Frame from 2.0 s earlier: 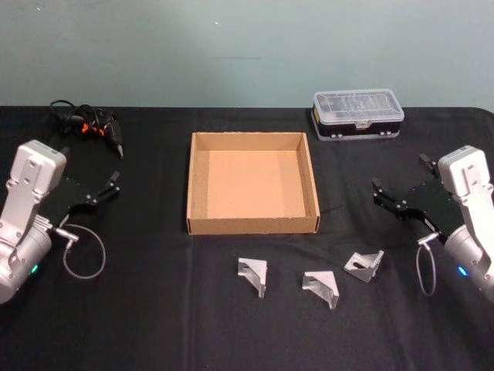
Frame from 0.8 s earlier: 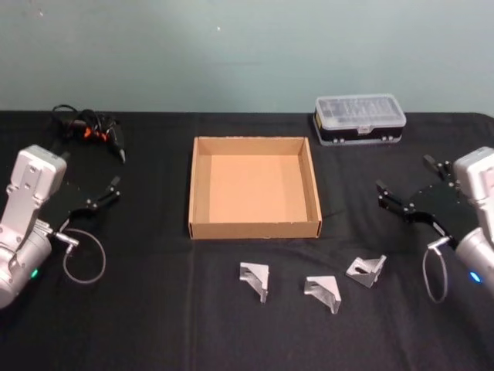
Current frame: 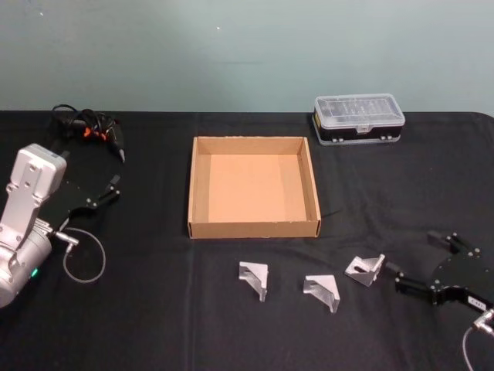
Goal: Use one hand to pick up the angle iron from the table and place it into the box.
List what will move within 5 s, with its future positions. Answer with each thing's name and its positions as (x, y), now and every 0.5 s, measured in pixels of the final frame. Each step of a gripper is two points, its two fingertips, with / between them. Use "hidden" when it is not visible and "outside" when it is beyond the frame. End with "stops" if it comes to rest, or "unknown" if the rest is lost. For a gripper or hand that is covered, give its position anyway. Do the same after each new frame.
silver angle bracket: (364, 267) (364, 267) (364, 267) (364, 267) (365, 267) (365, 266) (345, 228) (308, 182) (287, 171) (286, 172) (285, 181)
robot's right gripper: (391, 268)/(430, 237) (374, 287)/(410, 255) (361, 277)/(398, 247) (358, 275)/(394, 245) (363, 270)/(389, 249) (367, 266)/(385, 251) (353, 228)/(371, 214) (301, 172)/(319, 159) (284, 172)/(300, 159) (284, 172)/(300, 159) (277, 177)/(307, 154)

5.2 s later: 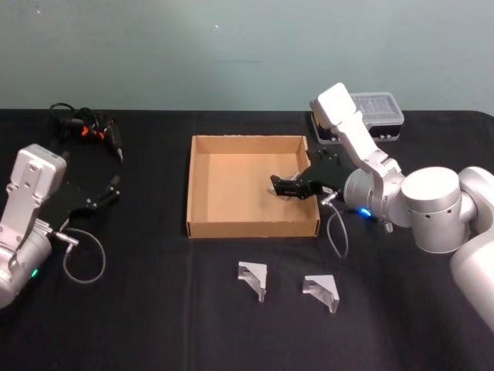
silver angle bracket: (322, 289) (322, 289) (322, 289) (322, 289) (322, 289) (322, 289) (322, 289) (323, 290) (322, 281) (321, 267) (301, 216)
robot's right gripper: (276, 178)/(309, 152) (291, 186)/(325, 157) (328, 255)/(357, 216) (333, 302)/(358, 259) (319, 299)/(344, 258) (312, 298)/(338, 259) (311, 297)/(337, 260) (316, 289)/(331, 266) (320, 283)/(329, 271) (319, 270)/(328, 257) (298, 206)/(308, 194)

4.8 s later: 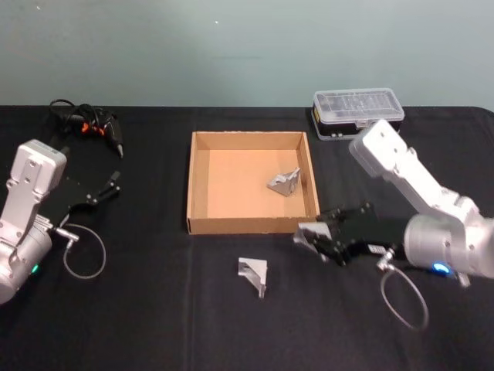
silver angle bracket: (314, 238) (282, 183) (266, 183) (264, 191) (261, 198) stops
robot's right gripper: (310, 235)/(320, 223) (278, 182)/(288, 171) (263, 183)/(273, 173) (259, 186)/(269, 177) (252, 193)/(275, 171) (252, 193)/(283, 164) (259, 232)/(287, 194) (255, 283)/(281, 240) (246, 290)/(272, 249) (244, 290)/(271, 251) (246, 286)/(268, 253)

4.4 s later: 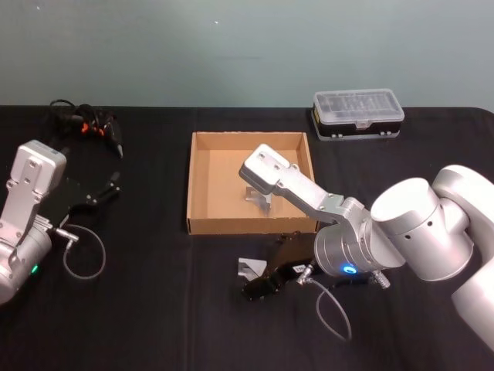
silver angle bracket: (254, 277) (254, 278) (253, 279) (253, 280) (252, 210) (254, 163) (257, 156) (260, 163) (263, 169) stops
robot's right gripper: (243, 290)/(270, 250) (245, 288)/(269, 252) (250, 279)/(263, 259) (252, 276)/(262, 262) (249, 217)/(259, 204) (252, 154)/(264, 143) (256, 153)/(267, 144) (258, 158)/(269, 149) (254, 159)/(271, 145) (247, 164)/(279, 139) (257, 163)/(294, 136)

